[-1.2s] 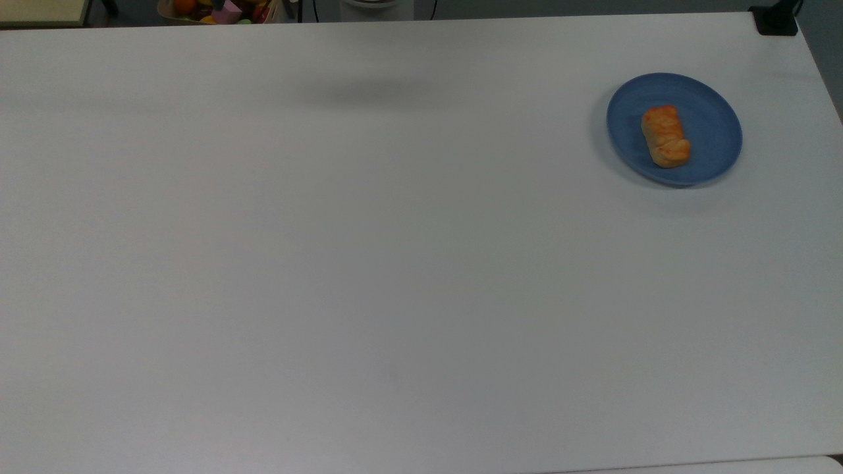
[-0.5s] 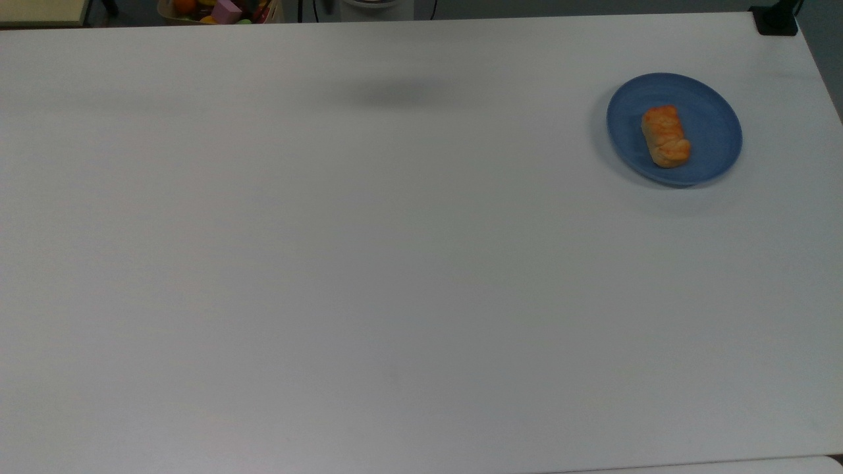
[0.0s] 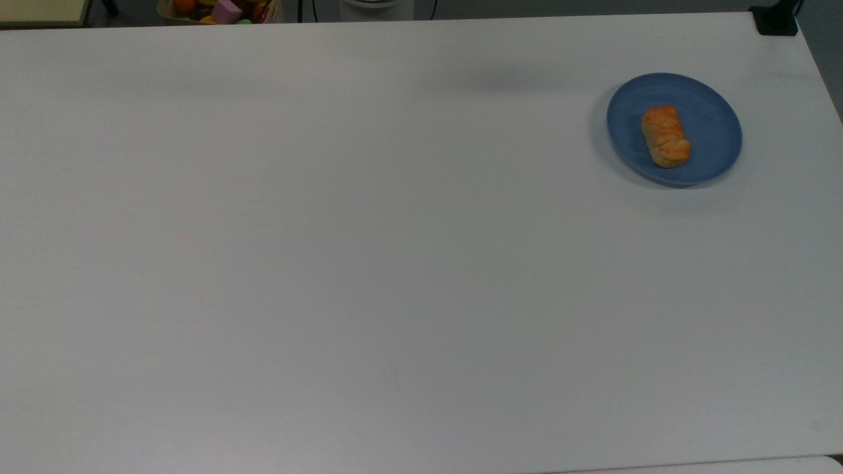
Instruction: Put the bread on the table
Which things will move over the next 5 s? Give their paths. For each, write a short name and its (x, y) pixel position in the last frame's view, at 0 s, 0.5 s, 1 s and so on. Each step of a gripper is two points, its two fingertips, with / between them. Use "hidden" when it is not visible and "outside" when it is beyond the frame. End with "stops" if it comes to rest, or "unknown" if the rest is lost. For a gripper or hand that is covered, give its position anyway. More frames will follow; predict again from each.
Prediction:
golden bread roll: (666, 136) (666, 136) (666, 136) (666, 136) (666, 136) (670, 136) (679, 129) (662, 87) (555, 34) (392, 20) (304, 37)
gripper: outside (582, 15)/(652, 7) (618, 120)/(675, 113) (633, 126)/(686, 117) (641, 132)/(693, 123) (654, 143)/(701, 136) (675, 143)/(690, 140) (685, 97)/(692, 95) (577, 44)/(586, 42) (379, 43)/(387, 42) (316, 60)/(323, 59)

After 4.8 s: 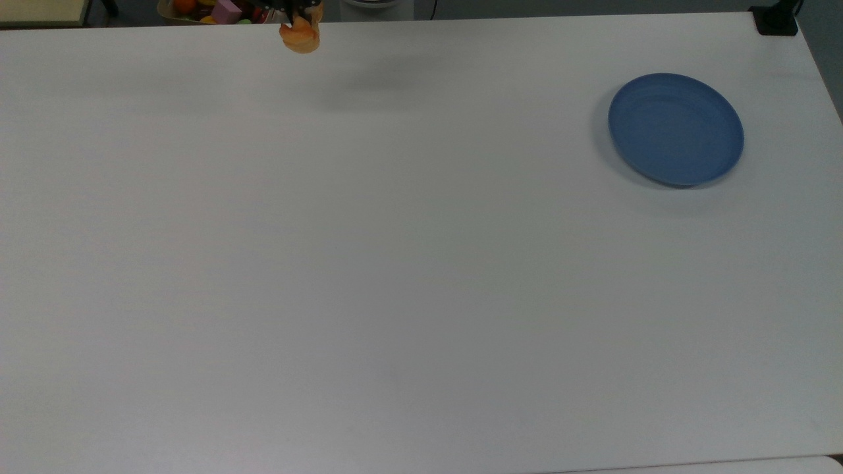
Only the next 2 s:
golden bread roll: (303, 21) (308, 65) (317, 104) (328, 126) (328, 126)
gripper: (318, 47)/(325, 46) (320, 92)/(327, 91) (331, 123)/(338, 123) (341, 146)/(357, 144) (327, 145)/(375, 140)

